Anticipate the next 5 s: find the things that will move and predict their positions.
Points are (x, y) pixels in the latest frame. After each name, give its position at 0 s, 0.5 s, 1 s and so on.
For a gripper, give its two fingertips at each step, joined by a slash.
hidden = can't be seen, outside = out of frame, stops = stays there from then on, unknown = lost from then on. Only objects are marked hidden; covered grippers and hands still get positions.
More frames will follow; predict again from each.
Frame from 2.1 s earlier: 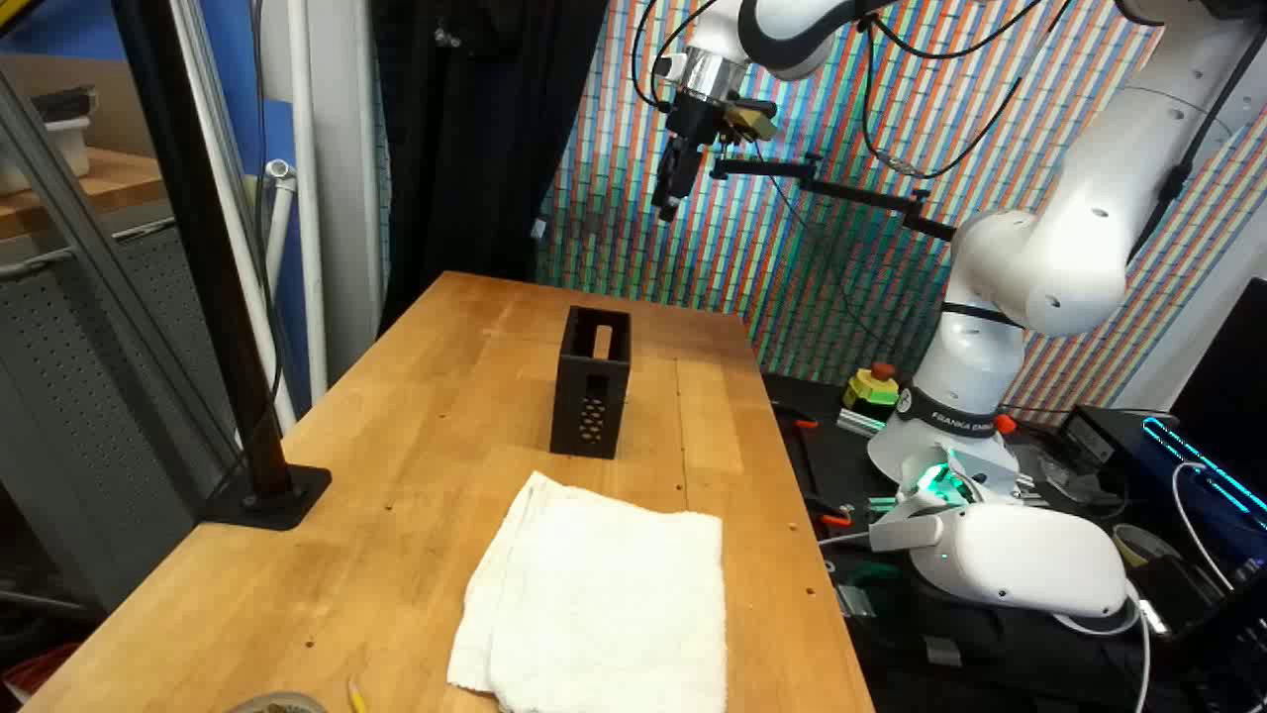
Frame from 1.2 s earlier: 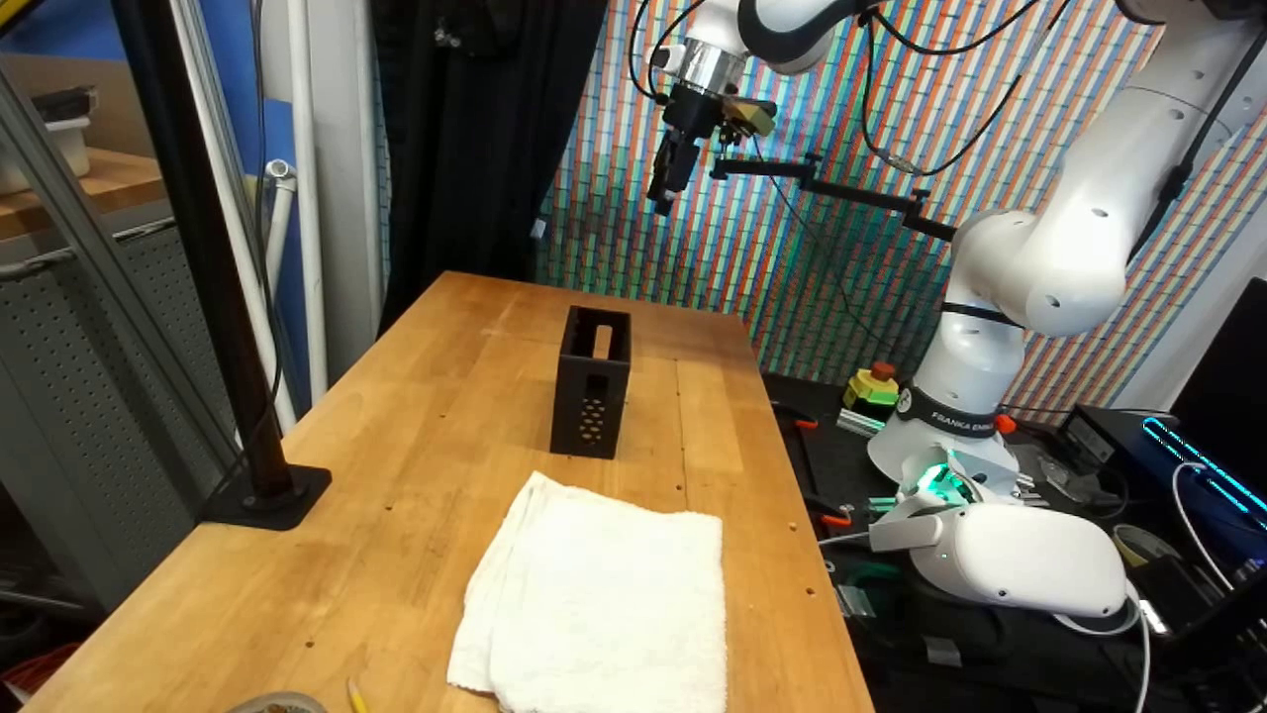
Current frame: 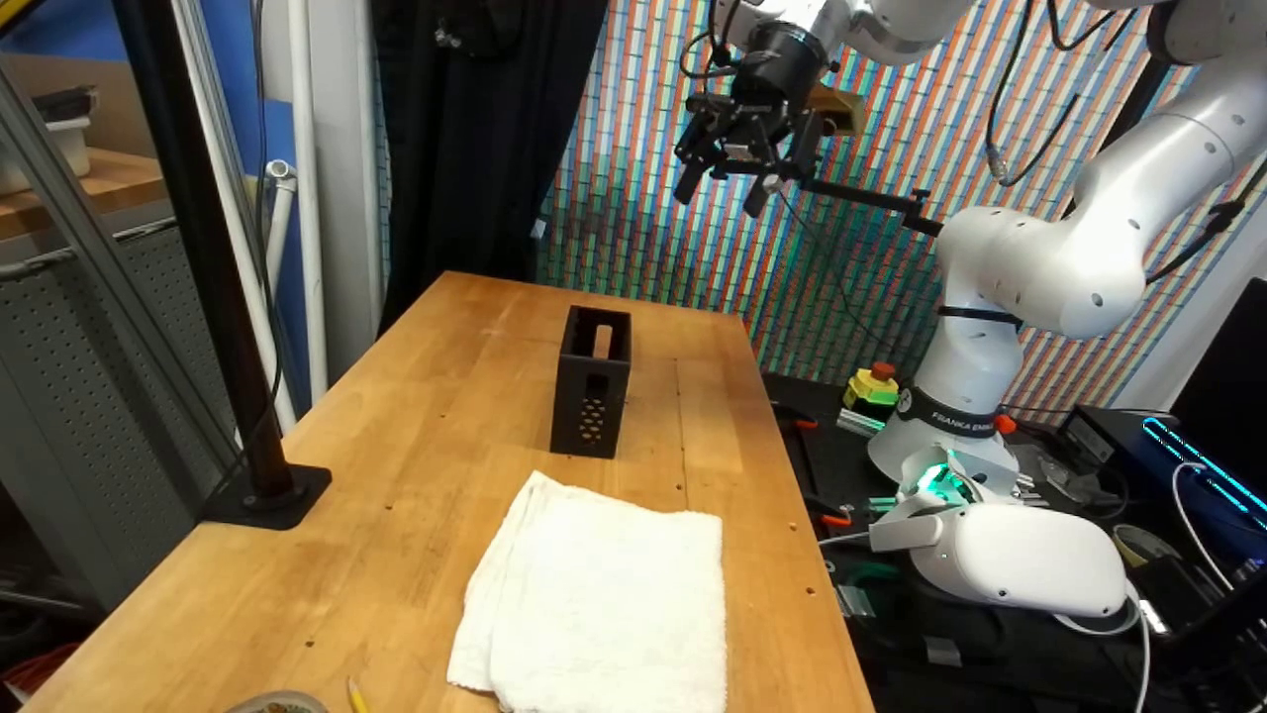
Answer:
white towel: (598, 604) (598, 604) (598, 604) (598, 604) (598, 604) (598, 604) (598, 604) (598, 604) (601, 601) (621, 603) (633, 565)
gripper: (681, 202)/(745, 215) (739, 218)/(827, 238) (739, 219)/(827, 238) (767, 255)/(866, 282) (809, 344)/(915, 384) (704, 408)/(812, 444) (615, 492)/(721, 510) (563, 551)/(664, 558) (555, 572)/(645, 571) (582, 575)/(660, 574) (625, 569)/(654, 570)

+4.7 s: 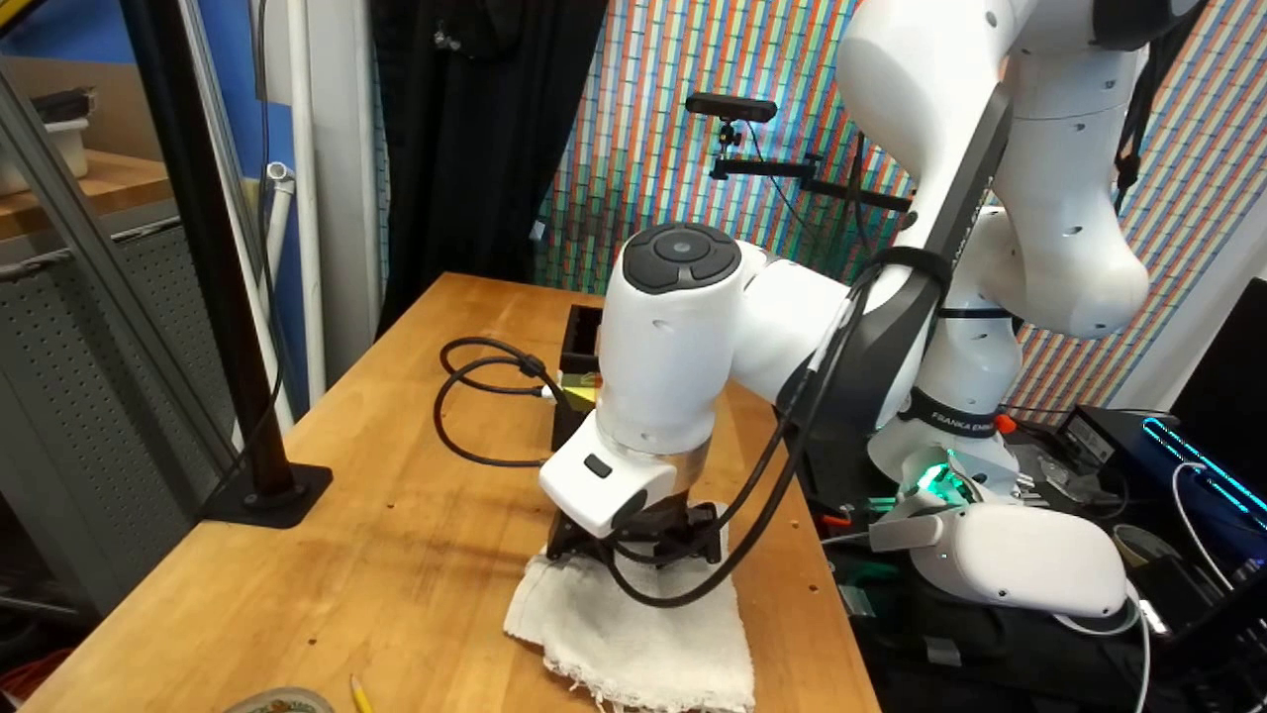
white towel: (633, 604) (633, 531) (632, 459) (615, 389) (589, 320) (576, 306) (574, 329) stops
gripper: (601, 575)/(657, 575) (646, 555)/(654, 556) (642, 461)/(649, 463) (620, 294)/(626, 296) (597, 256)/(602, 259) (587, 294)/(591, 296) (595, 337)/(599, 339) (590, 337)/(603, 343) (579, 273)/(630, 302) (612, 257)/(661, 288) (617, 295)/(623, 302)

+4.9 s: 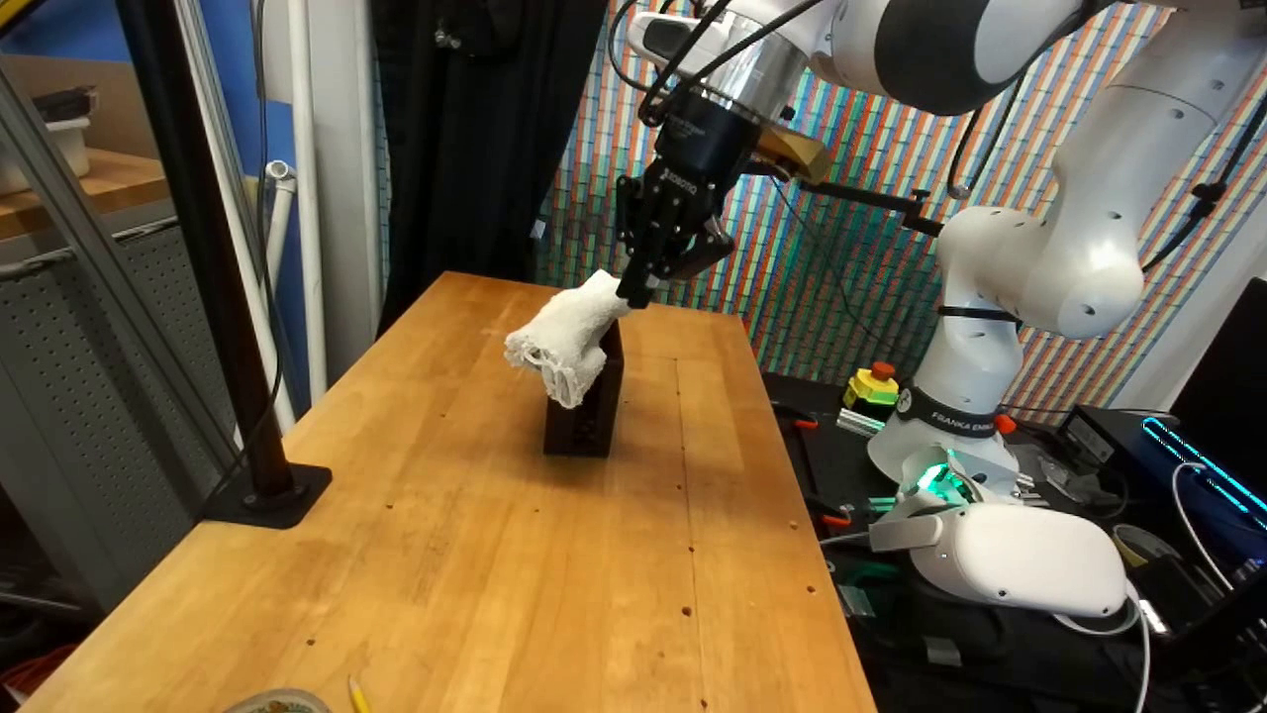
gripper: (622, 296)/(633, 306) (592, 280)/(593, 282) (598, 303)/(598, 305) (596, 320)/(597, 322) (590, 335)/(590, 337) (583, 359)/(583, 361) (586, 363)/(586, 366) (586, 336)/(588, 338) (593, 270)/(594, 273) (607, 244)/(608, 246) (618, 249)/(619, 252)

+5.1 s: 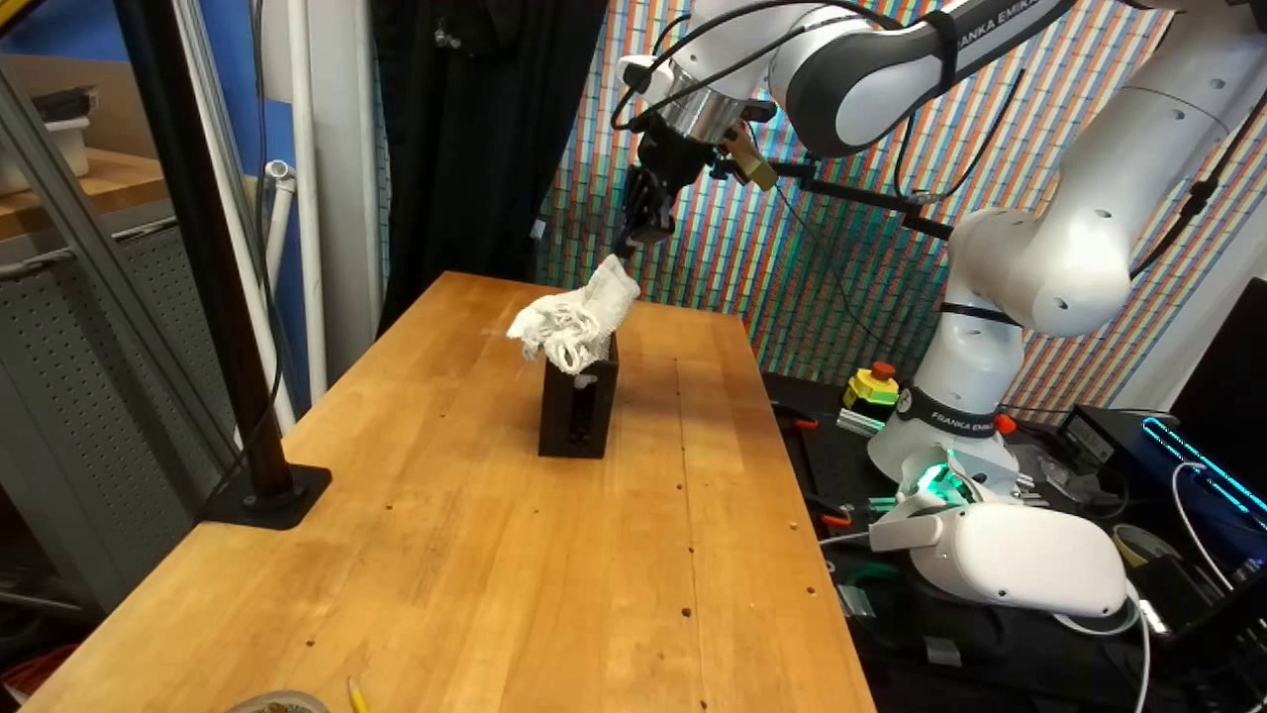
gripper: (620, 252)/(621, 255) (629, 279)/(631, 282) (629, 294)/(631, 297) (616, 300)/(618, 303) (610, 323)/(612, 326) (599, 333)/(601, 336) (586, 326)/(587, 329) (581, 345)/(583, 348) (576, 349)/(577, 352) (580, 356)/(582, 359) (565, 339)/(566, 342)

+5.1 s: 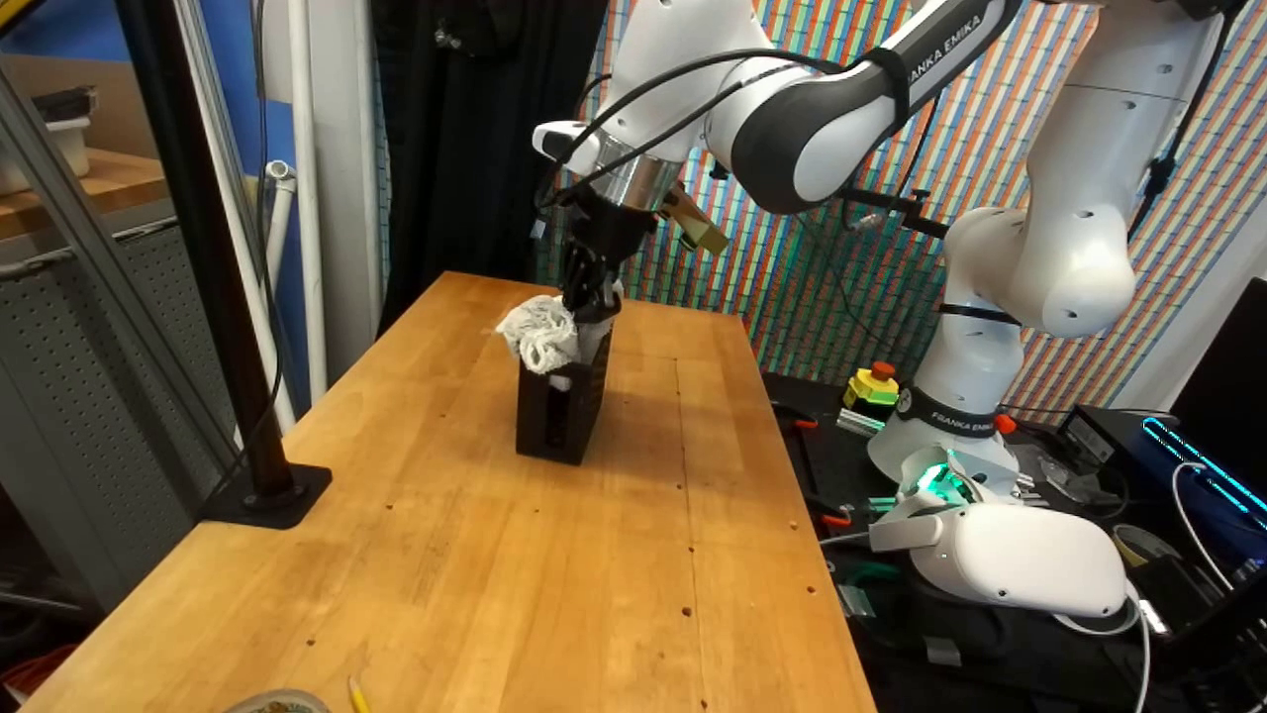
white towel: (558, 331) (558, 331) (558, 333) (565, 348) (574, 359) (580, 366) (586, 370) (593, 369) stops
black rectangular holder: (562, 386) (562, 386) (562, 386) (567, 388) (574, 390) (578, 391) (583, 395) stops
gripper: (562, 335)/(563, 337) (557, 322)/(558, 325) (567, 352)/(568, 355) (566, 367)/(567, 369) (579, 392)/(580, 394) (582, 391)/(583, 394) (589, 394)/(590, 396) (601, 365)/(602, 368) (600, 302)/(601, 304) (615, 292)/(616, 295) (628, 296)/(630, 299)

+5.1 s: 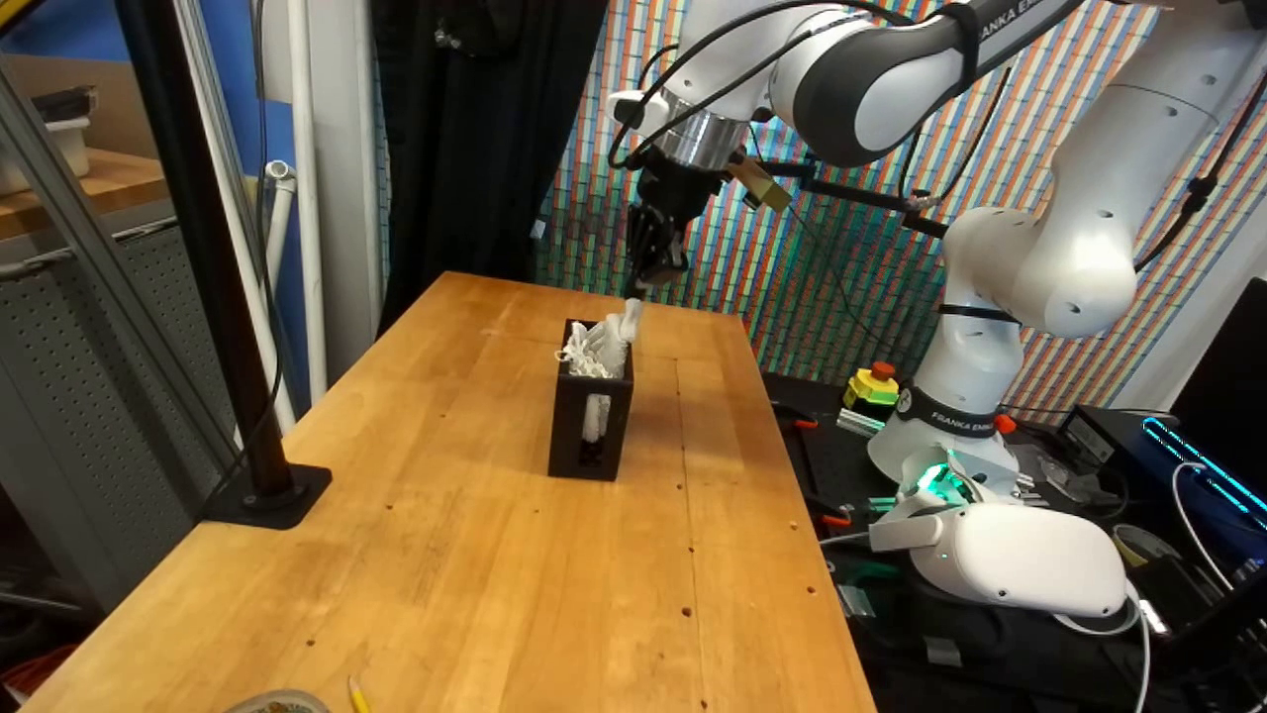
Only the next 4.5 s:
gripper: (630, 297)/(631, 299) (641, 302)/(642, 304) (647, 311)/(648, 314) (650, 322)/(652, 324) (648, 338)/(650, 341) (637, 345)/(639, 348) (618, 317)/(620, 320) (618, 306)/(620, 309) (623, 314)/(624, 316) (623, 328)/(624, 330)

